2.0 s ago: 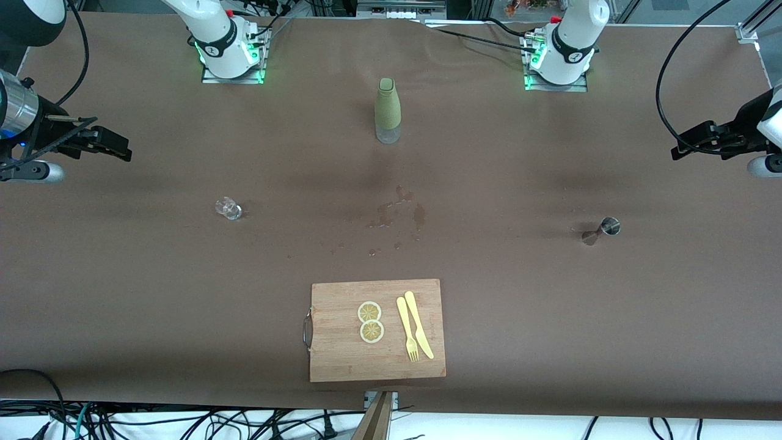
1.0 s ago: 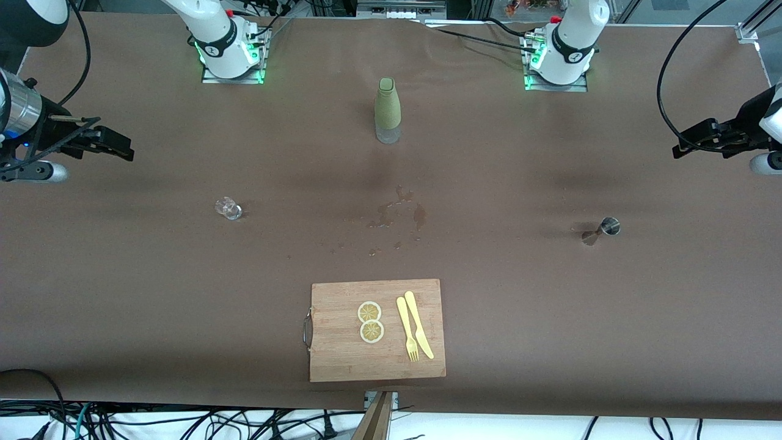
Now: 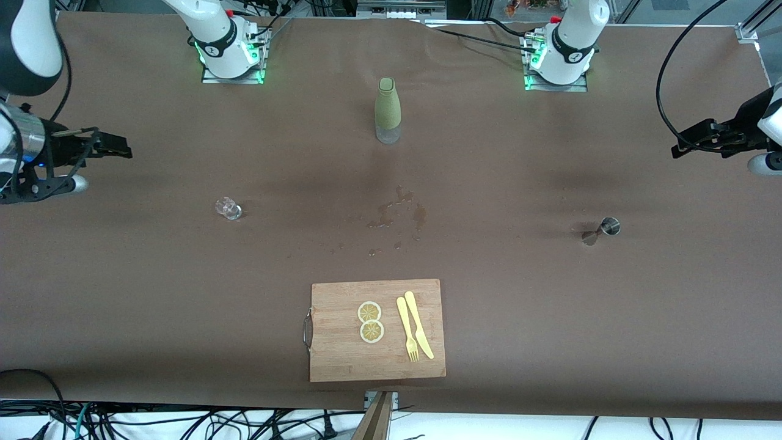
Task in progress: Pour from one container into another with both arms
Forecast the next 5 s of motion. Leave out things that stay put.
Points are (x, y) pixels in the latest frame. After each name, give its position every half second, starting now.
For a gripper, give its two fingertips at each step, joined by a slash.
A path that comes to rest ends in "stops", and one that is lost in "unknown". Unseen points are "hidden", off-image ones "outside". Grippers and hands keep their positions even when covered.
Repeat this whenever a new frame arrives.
robot's left gripper: (675, 153)/(720, 152) (674, 153)/(719, 152) (674, 153)/(718, 152) (669, 167)/(712, 167) (660, 187)/(699, 188) (658, 195)/(689, 205) (650, 202)/(676, 222) (628, 209)/(645, 236) (608, 207)/(622, 237) (604, 210)/(618, 239) (596, 218)/(608, 245)
robot's right gripper: (85, 162)/(128, 154) (88, 175)/(118, 149) (118, 195)/(127, 161) (162, 218)/(159, 182) (194, 227)/(189, 194) (206, 228)/(201, 196) (214, 229)/(210, 198) (225, 222)/(219, 193) (233, 222)/(228, 193) (241, 213)/(237, 197) (241, 203)/(240, 197)

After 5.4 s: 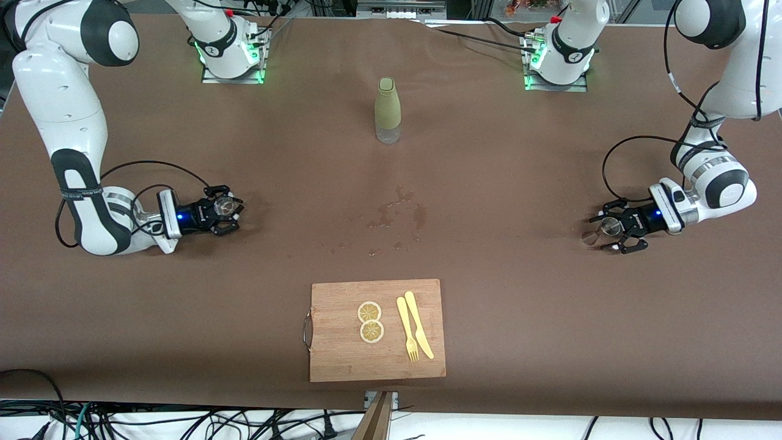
small clear glass: (227, 208) (258, 226) (287, 241) (316, 257) (329, 257) (368, 250) (391, 239) (404, 227) (412, 218) stops
metal jigger: (601, 231) (601, 231) (601, 230) (600, 230) (599, 229) (575, 234) (529, 243) (486, 250) (456, 250) (449, 238) (442, 226)
robot's left gripper: (590, 223)/(601, 248) (586, 225)/(595, 246) (587, 226)/(595, 244) (590, 231)/(593, 238) (590, 231)/(593, 238) (568, 233)/(570, 241) (519, 242)/(519, 250) (477, 254)/(478, 263) (445, 252)/(446, 260) (433, 236)/(435, 244) (431, 223)/(432, 231)
robot's right gripper: (247, 205)/(246, 199) (283, 226)/(282, 221) (319, 248)/(318, 242) (340, 259)/(339, 253) (351, 258)/(351, 252) (392, 257)/(392, 251) (411, 245)/(412, 240) (420, 232)/(421, 226) (425, 227)/(427, 221) stops

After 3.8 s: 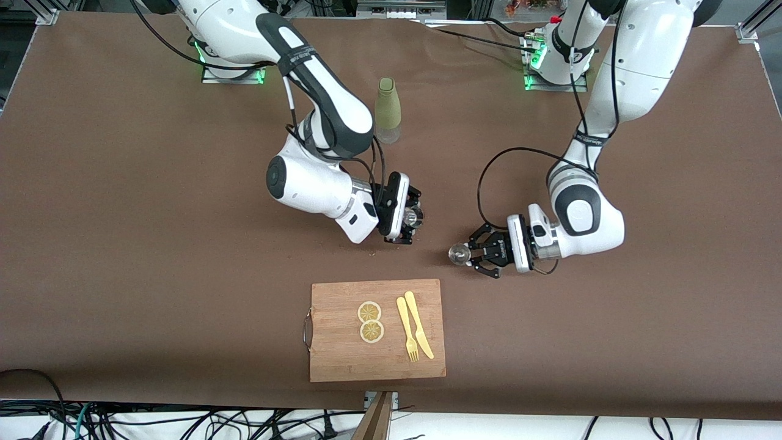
small clear glass: (412, 219) (412, 217) (413, 216) (413, 214) (416, 211) (420, 209) (423, 207) (422, 207) (417, 206) (401, 212) (362, 223)
metal jigger: (458, 254) (451, 242) (444, 231) (437, 219) (434, 217) (431, 215) (429, 214) (429, 214) (429, 213) (439, 215) (472, 218)
robot's left gripper: (454, 253)/(455, 261) (437, 241)/(438, 248) (429, 225)/(431, 232) (431, 223)/(433, 230) (426, 220)/(428, 228) (425, 218)/(427, 225) (421, 210)/(424, 217) (423, 211)/(426, 218) (423, 213)/(426, 220) (427, 215)/(430, 222) (464, 221)/(467, 228)
robot's right gripper: (423, 225)/(424, 220) (425, 227)/(427, 221) (424, 225)/(425, 219) (419, 224)/(420, 219) (420, 221)/(421, 216) (420, 219)/(421, 214) (420, 219)/(420, 214) (418, 218)/(419, 213) (420, 212)/(421, 206) (412, 220)/(415, 214) (378, 236)/(381, 230)

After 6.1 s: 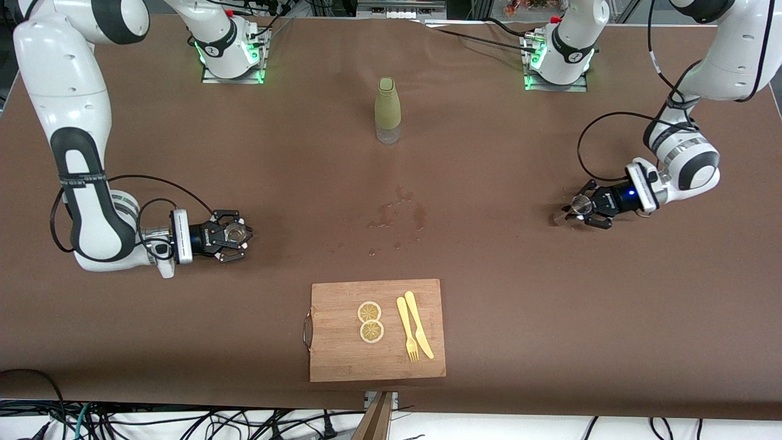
metal jigger: (572, 211) (602, 221) (615, 230) stops
robot's left gripper: (564, 211)/(566, 219) (591, 221)/(594, 228) (607, 232)/(611, 239) (607, 239)/(611, 246) (603, 231)/(615, 252) (621, 206)/(633, 236) (668, 188)/(679, 218) (683, 173)/(701, 201) (692, 161)/(719, 184) (678, 155)/(716, 170) (669, 152)/(711, 160)

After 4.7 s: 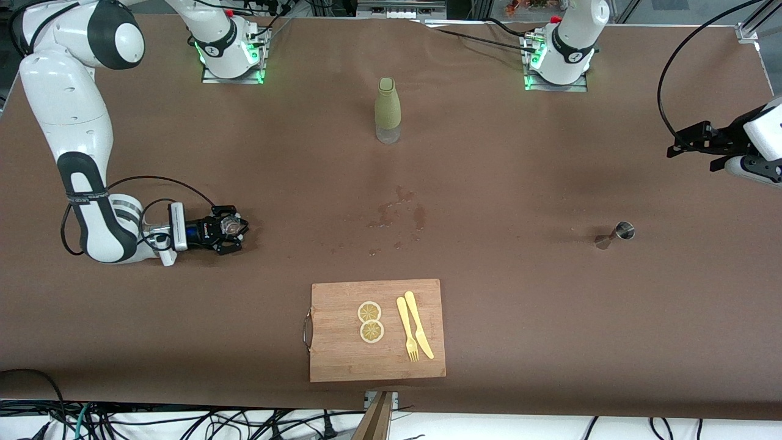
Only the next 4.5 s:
robot's left gripper: (670, 153)/(710, 166) (663, 148)/(707, 154) (661, 144)/(705, 148) (660, 141)/(706, 144) (662, 142)/(708, 144) (663, 142)/(709, 144) (673, 146)/(719, 147) (671, 154)/(717, 156) (678, 160)/(726, 161) (676, 162)/(723, 163)
robot's right gripper: (252, 227)/(252, 222) (252, 227)/(251, 222) (251, 232)/(249, 216) (242, 239)/(237, 210) (205, 238)/(200, 207) (172, 229)/(166, 194) (124, 216)/(127, 178) (90, 191)/(117, 160) (81, 159)/(123, 152) (59, 162)/(103, 162)

